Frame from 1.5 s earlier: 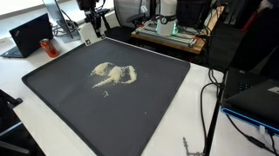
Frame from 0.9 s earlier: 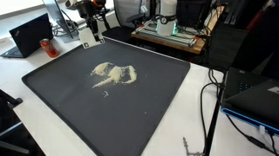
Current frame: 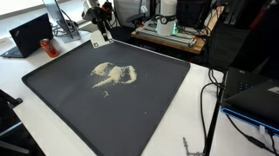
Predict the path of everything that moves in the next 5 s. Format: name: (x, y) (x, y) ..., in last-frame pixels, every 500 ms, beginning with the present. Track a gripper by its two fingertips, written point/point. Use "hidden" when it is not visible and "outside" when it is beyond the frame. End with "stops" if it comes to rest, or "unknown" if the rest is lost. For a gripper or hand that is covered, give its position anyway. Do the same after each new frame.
white plastic scraper: (102, 38) (102, 37) (103, 35) (102, 34) (100, 35) (97, 36) (97, 37) (97, 37) (101, 34) (106, 32) (109, 28)
gripper: (108, 41)/(108, 41) (110, 40)/(110, 40) (110, 38)/(110, 38) (108, 37)/(108, 37) (105, 37)/(105, 36) (102, 39)/(102, 39) (104, 41)/(103, 41) (102, 41)/(101, 41) (107, 39)/(107, 39) (111, 36)/(112, 36) (113, 32)/(113, 32)

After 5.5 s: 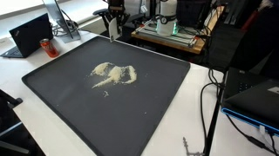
white plastic scraper: (114, 29) (113, 39) (109, 50) (107, 60) (108, 64) (110, 68) (111, 71) (109, 71) (102, 71) (97, 70) (92, 69)
gripper: (118, 34)/(118, 34) (116, 40)/(116, 40) (112, 51)/(113, 51) (110, 59)/(111, 60) (110, 63)/(111, 63) (114, 67)/(115, 67) (114, 70)/(115, 70) (112, 71)/(113, 71) (106, 70)/(107, 70) (101, 69)/(101, 69) (97, 68)/(98, 69)

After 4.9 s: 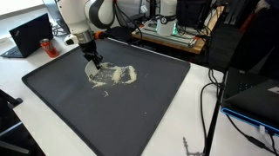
white plastic scraper: (93, 69) (89, 68) (84, 65) (83, 63) (91, 58) (104, 55) (116, 55) (123, 56) (130, 57) stops
gripper: (98, 68)/(99, 69) (94, 68)/(95, 68) (90, 66)/(90, 66) (88, 64)/(88, 64) (96, 59)/(97, 59) (104, 55)/(105, 55) (114, 56)/(115, 56) (126, 57)/(127, 57) stops

